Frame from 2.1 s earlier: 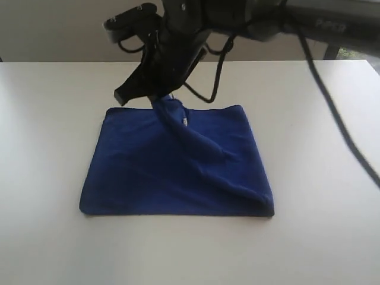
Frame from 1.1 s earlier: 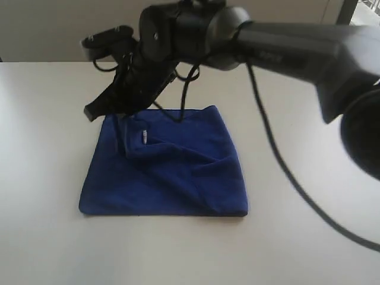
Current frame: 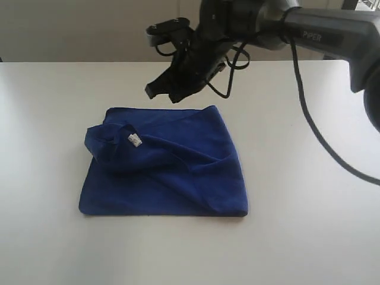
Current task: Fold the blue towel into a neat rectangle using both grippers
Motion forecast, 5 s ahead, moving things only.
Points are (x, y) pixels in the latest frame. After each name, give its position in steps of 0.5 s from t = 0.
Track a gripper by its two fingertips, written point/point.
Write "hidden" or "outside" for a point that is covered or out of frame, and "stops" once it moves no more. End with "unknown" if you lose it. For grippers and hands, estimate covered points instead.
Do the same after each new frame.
blue towel: (164, 164) (164, 164) (164, 164) (164, 164) (172, 163) (189, 161) (199, 161) (202, 164) (207, 166) (214, 165) (214, 165)
robot's right gripper: (172, 99)/(172, 99) (182, 110)/(182, 110) (195, 115)/(195, 115) (205, 114)/(206, 114) (206, 118)/(206, 118) (243, 125)/(243, 125) (265, 152)/(265, 152) (232, 131)/(232, 131) (267, 146)/(267, 146) (276, 136)/(276, 136) (180, 144)/(180, 144)

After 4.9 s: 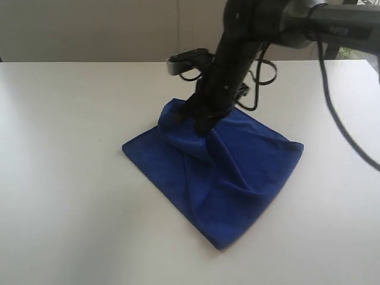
blue towel: (214, 165) (213, 165) (204, 161) (196, 156) (192, 154) (191, 153) (198, 159) stops
robot's right gripper: (200, 132)/(200, 132) (160, 172)/(160, 172) (147, 161)/(147, 161) (136, 138)/(136, 138) (154, 125)/(155, 125) (236, 159)/(236, 159) (244, 177)/(244, 177) (241, 121)/(241, 121) (267, 123)/(268, 123) (269, 136)/(269, 136) (257, 121)/(257, 121)

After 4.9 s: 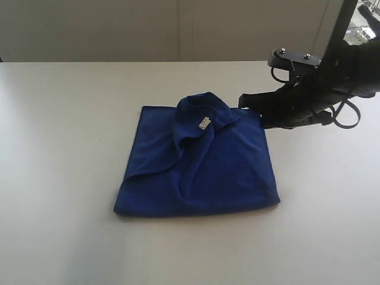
robot's left gripper: outside (47, 131)/(49, 131) (64, 148)/(66, 149) (64, 144)/(66, 144) (68, 144)/(70, 144) (130, 116)/(132, 117) (181, 107)/(183, 108) (202, 116)/(222, 126) (201, 117)/(226, 130) (199, 121)/(225, 136) (199, 112)/(220, 131)
robot's right gripper: (262, 123)/(262, 123) (235, 107)/(241, 109) (230, 115)/(244, 120) (233, 123)/(234, 123) (239, 80)/(239, 80) (238, 79)/(238, 79) (238, 82)/(238, 82) (236, 96)/(236, 96) stops

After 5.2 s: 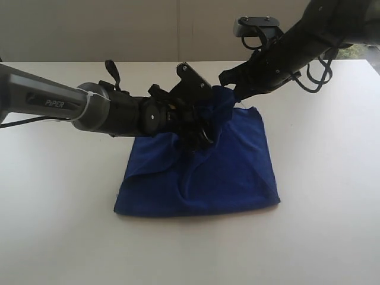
blue towel: (198, 158) (198, 158) (198, 158) (199, 157) (198, 153) (193, 151) (191, 156) (199, 170) (202, 188) (199, 186) (195, 186)
robot's left gripper: (193, 108)/(214, 126) (191, 117)/(213, 131) (201, 125)/(203, 126) (179, 99)/(181, 100) (140, 109)/(142, 110) (107, 94)/(109, 95) (52, 109)/(54, 112) (55, 122)/(56, 125) (77, 167)/(78, 169) (96, 120)/(98, 121) (109, 112)/(111, 113)
robot's right gripper: (236, 96)/(236, 96) (236, 96)/(236, 96) (236, 96)/(236, 96) (247, 95)/(247, 95) (265, 84)/(265, 84) (285, 85)/(286, 85) (334, 81)/(334, 80) outside (359, 121)/(359, 121) (307, 98)/(308, 98) (288, 92)/(288, 92)

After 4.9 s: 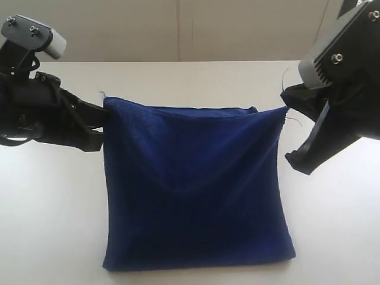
blue towel: (195, 188) (197, 175) (199, 162) (202, 153) (201, 163) (201, 170) stops
robot's left gripper: (105, 114)/(107, 115) (116, 89)/(118, 89) (126, 90)/(129, 90) (139, 74)/(141, 74) (140, 94)/(142, 95) (146, 100)/(148, 101) (145, 100)/(148, 101) (141, 84)/(163, 92) (162, 112)/(164, 113) (155, 146)/(156, 146) (154, 155)/(155, 156)
robot's right gripper: (287, 95)/(288, 95) (298, 76)/(298, 75) (272, 80)/(272, 79) (280, 61)/(281, 61) (271, 92)/(271, 92) (263, 97)/(263, 97) (262, 89)/(263, 88) (264, 89)/(280, 79) (271, 93)/(271, 93) (230, 104)/(231, 104) (217, 110)/(217, 110)

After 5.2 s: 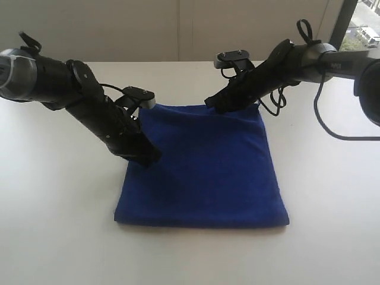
robot's left gripper: (151, 163)/(152, 163) (133, 181)/(135, 182) (135, 154)/(137, 155) (122, 144)/(123, 145) (99, 162)/(100, 163) (126, 174)/(127, 176) (126, 215)/(127, 217) (129, 202)/(131, 203) (146, 169)/(148, 170) (149, 163)/(151, 164) (150, 162)/(151, 163)
robot's right gripper: (217, 111)/(218, 111) (219, 107)/(219, 107) (220, 78)/(220, 78) (256, 93)/(256, 93) (286, 110)/(286, 110) (267, 155)/(267, 155) (267, 208)/(267, 208) (264, 184)/(264, 184) (238, 118)/(238, 118) (227, 94)/(232, 94) (221, 101)/(229, 101)

